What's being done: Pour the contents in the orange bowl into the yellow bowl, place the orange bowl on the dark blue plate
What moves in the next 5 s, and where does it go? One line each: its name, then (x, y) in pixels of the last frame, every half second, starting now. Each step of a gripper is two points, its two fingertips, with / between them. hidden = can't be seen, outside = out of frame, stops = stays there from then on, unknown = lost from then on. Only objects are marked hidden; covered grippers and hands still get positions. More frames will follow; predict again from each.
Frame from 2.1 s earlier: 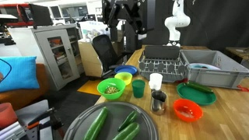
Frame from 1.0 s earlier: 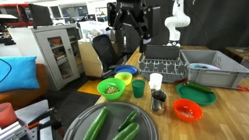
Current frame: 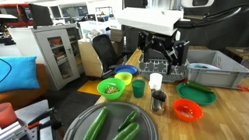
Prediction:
orange bowl: (188, 110) (188, 110) (188, 110) (188, 110) (188, 110) (188, 110) (188, 110) (188, 110) (185, 109) (183, 108) (186, 104)
gripper: (170, 73)/(147, 63) (176, 80)/(153, 67) (199, 98)/(176, 80) (203, 109)/(182, 91) (196, 114)/(178, 97) (194, 122)/(179, 103) (198, 127)/(184, 106) (195, 127)/(183, 107) (189, 124)/(185, 116) (186, 118)/(185, 117) (188, 120)/(188, 119)

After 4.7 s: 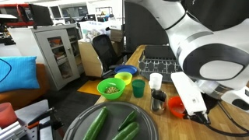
orange bowl: (182, 107) (190, 101) (197, 95) (186, 81) (162, 61) (146, 58) (145, 58) (144, 59) (140, 59) (135, 59) (133, 59)
gripper: (186, 119)/(185, 117) (196, 120)/(195, 119) (208, 112)/(207, 110) (199, 92)/(198, 90) (173, 67)/(172, 66) (154, 58)/(153, 58) (150, 59)/(149, 59) (151, 59)/(150, 59) (149, 57)/(148, 56) (140, 56)/(140, 56) (139, 56)/(138, 56)

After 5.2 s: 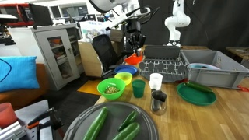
orange bowl: (133, 59) (128, 59) (129, 61) (129, 63) (129, 64) (126, 64) (125, 65) (126, 67) stops
gripper: (139, 56)/(138, 56) (134, 55)/(133, 55) (135, 61)/(134, 61) (135, 61)/(134, 61) (135, 61)/(134, 61) (132, 60)/(132, 60) (129, 59)/(128, 60) (133, 62)/(132, 62) (132, 62)/(131, 63) (130, 63)/(129, 64) (133, 62)/(133, 63)

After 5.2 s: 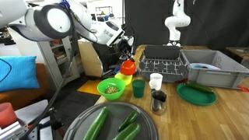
orange bowl: (128, 68) (127, 68) (127, 68) (126, 67) (125, 66) (126, 64) (127, 62) (129, 61) stops
gripper: (134, 62)/(133, 62) (132, 61)/(131, 62) (132, 61)/(132, 62) (132, 61)/(131, 62) (130, 58)/(129, 59) (130, 57)/(129, 58) (131, 54)/(131, 55) (132, 52)/(132, 53) stops

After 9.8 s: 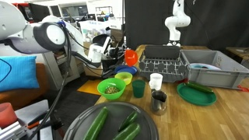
orange bowl: (131, 58) (131, 62) (130, 64) (129, 66) (131, 66) (131, 66) (132, 66) (132, 62) (133, 61) (131, 66) (128, 65)
gripper: (131, 50)/(131, 51) (133, 54)/(132, 55) (133, 56)/(132, 57) (133, 59)/(133, 60) (135, 60)/(134, 61) (136, 60)/(135, 61) (136, 62)/(135, 62) (137, 58)/(136, 59) (138, 57)/(137, 58) (137, 64)/(136, 64) (133, 64)/(132, 64)

